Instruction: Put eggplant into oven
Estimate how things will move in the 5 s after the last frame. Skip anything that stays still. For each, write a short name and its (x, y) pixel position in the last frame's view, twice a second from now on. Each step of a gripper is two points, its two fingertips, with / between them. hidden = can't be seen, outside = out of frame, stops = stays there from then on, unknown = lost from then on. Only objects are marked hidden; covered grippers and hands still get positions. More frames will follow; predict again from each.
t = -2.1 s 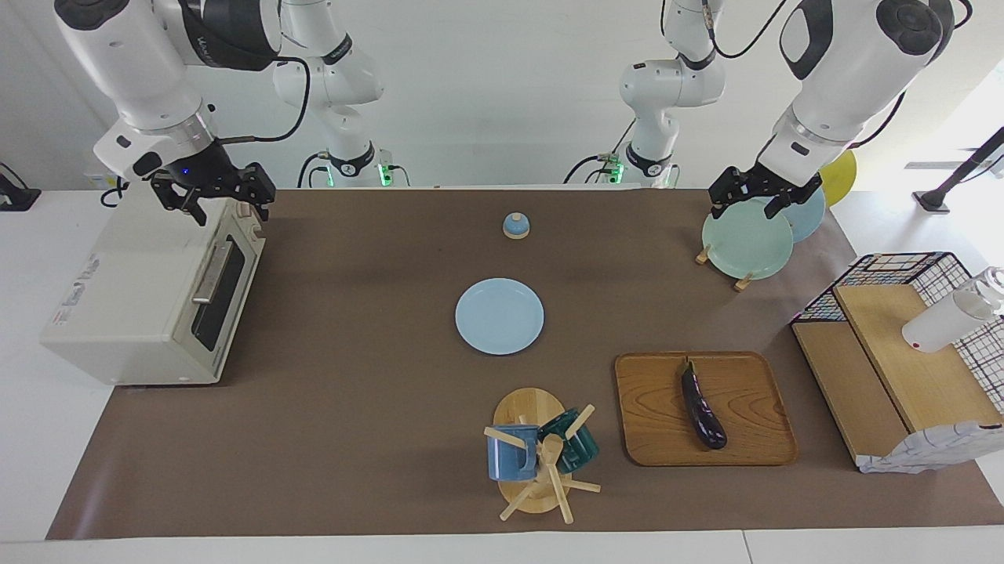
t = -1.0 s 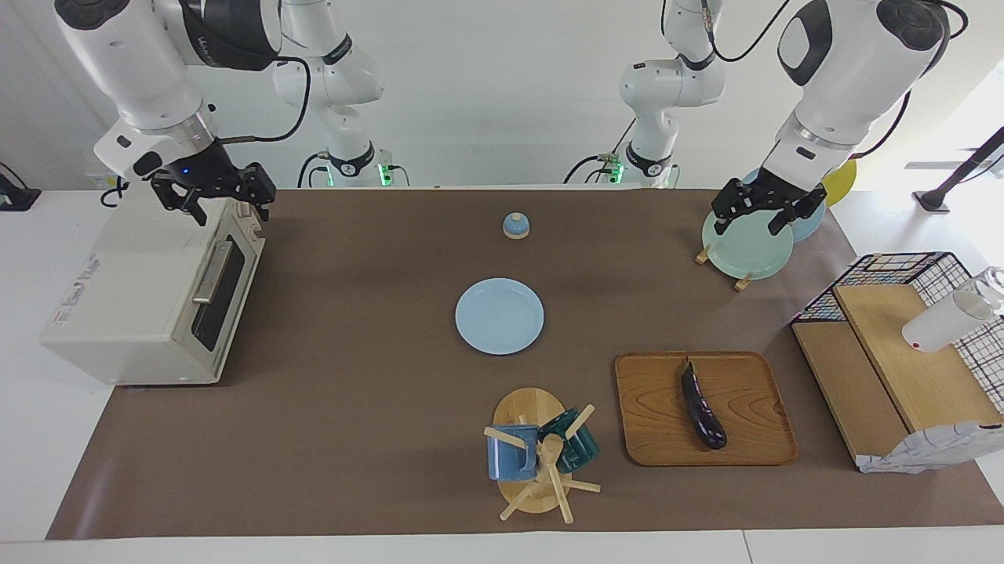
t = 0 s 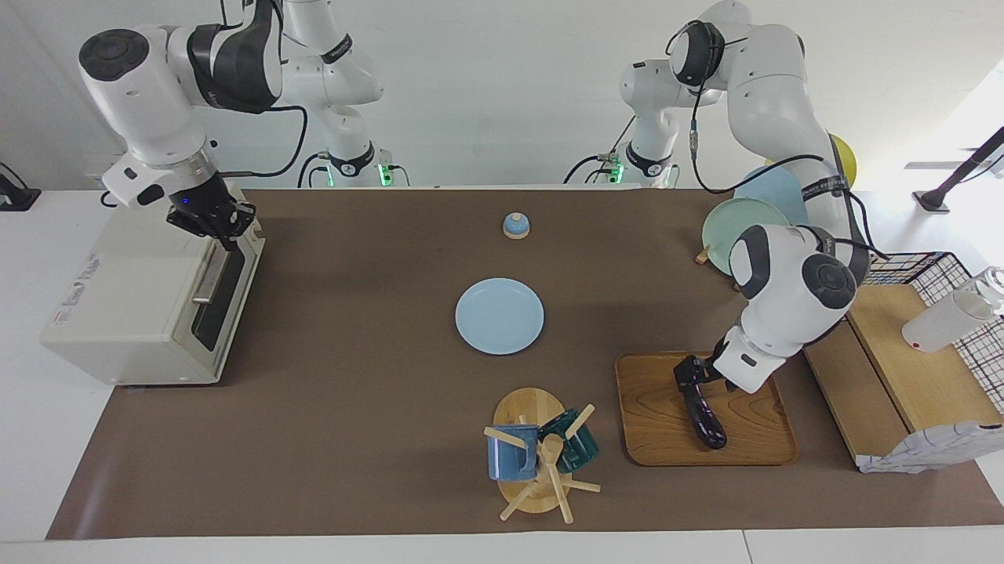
dark purple eggplant: (701, 406) (701, 406) (701, 406) (701, 405) (689, 376) (616, 307) (534, 298) (501, 302) (500, 305) stops
toaster oven door with glass window: (228, 293) (228, 293) (228, 293) (228, 293) (229, 293) (241, 296) (257, 304) (268, 312) stops
robot's left gripper: (685, 387)/(730, 386) (680, 413)/(725, 412) (679, 408)/(715, 408) (688, 408)/(704, 408) (690, 380)/(705, 380) (592, 301)/(608, 299) (509, 296)/(524, 296) (487, 305)/(501, 306) (487, 309)/(501, 309) (487, 310)/(528, 309) (592, 305)/(637, 305)
robot's right gripper: (232, 247)/(232, 247) (220, 254)/(220, 254) (216, 259)/(216, 259) (214, 261)/(215, 261) (218, 263)/(218, 263) (266, 276)/(267, 276) (298, 300)/(299, 300) (313, 313)/(314, 313) (320, 322)/(320, 322) (353, 326)/(354, 326) (393, 319)/(418, 318)

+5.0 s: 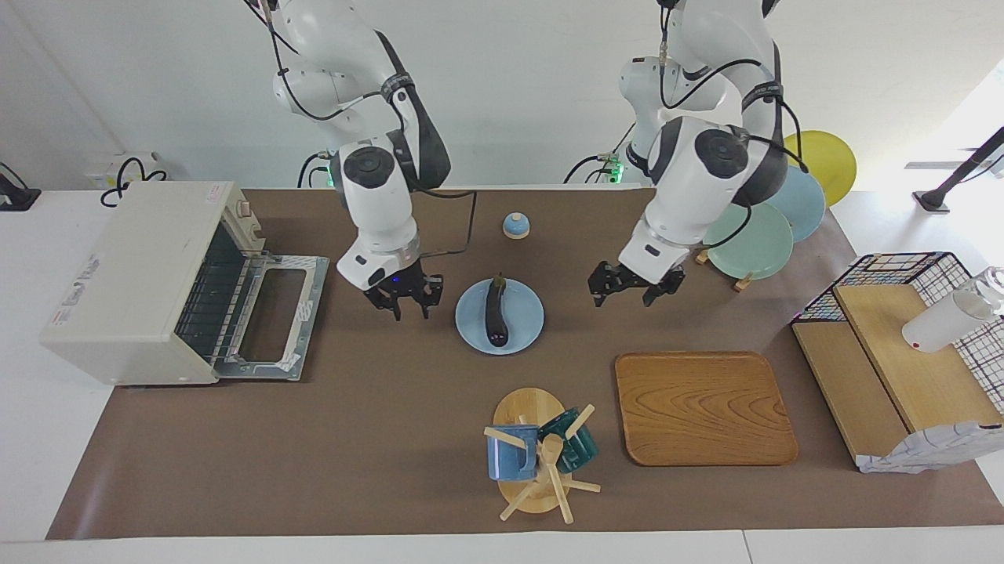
dark purple eggplant: (496, 312) (496, 312) (496, 312) (475, 312) (410, 314) (344, 315) (236, 301) (202, 307) (211, 301) (218, 298) (218, 297)
light blue plate: (499, 315) (499, 315) (499, 315) (481, 316) (422, 318) (363, 319) (257, 303) (224, 309) stops
robot's left gripper: (601, 306)/(646, 305) (676, 295)/(725, 294) (712, 257)/(762, 257) (713, 227)/(763, 227) (707, 212)/(757, 212) (711, 214)/(763, 215) stops
robot's right gripper: (400, 318)/(426, 316) (509, 304)/(540, 306) (536, 312)/(562, 313) (532, 316)/(539, 316) (513, 314)/(515, 314) (411, 317)/(412, 317) (302, 292)/(304, 292) (270, 297)/(271, 297) (261, 295)/(270, 294) (261, 299)/(284, 297) (320, 322)/(320, 322)

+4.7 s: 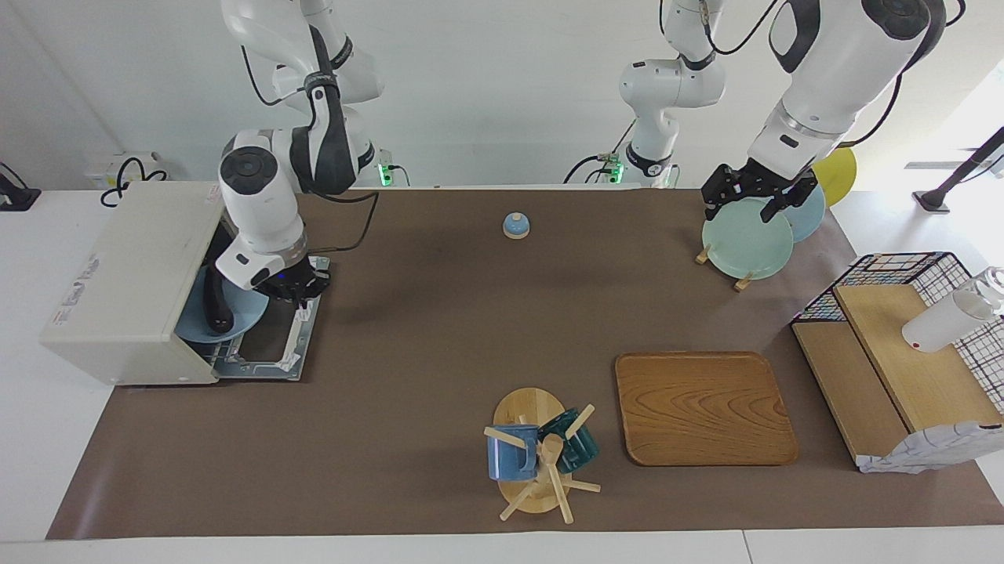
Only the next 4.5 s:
dark purple eggplant: (216, 298) (219, 297) (221, 296) (217, 296) (193, 296) hidden hidden hidden hidden hidden
light blue plate: (220, 302) (220, 302) (220, 302) (216, 302) (194, 299) stops
toaster oven door with glass window: (273, 316) (273, 316) (273, 316) (266, 312) (240, 297) (228, 293) stops
robot's right gripper: (293, 306)/(302, 305) (322, 324)/(323, 324) (321, 323)/(322, 323) (315, 318)/(315, 318) (261, 284)/(261, 284) (219, 270)/(219, 270) (221, 233)/(229, 232) (211, 233)/(249, 230) (204, 222)/(262, 216) (200, 218)/(258, 214)

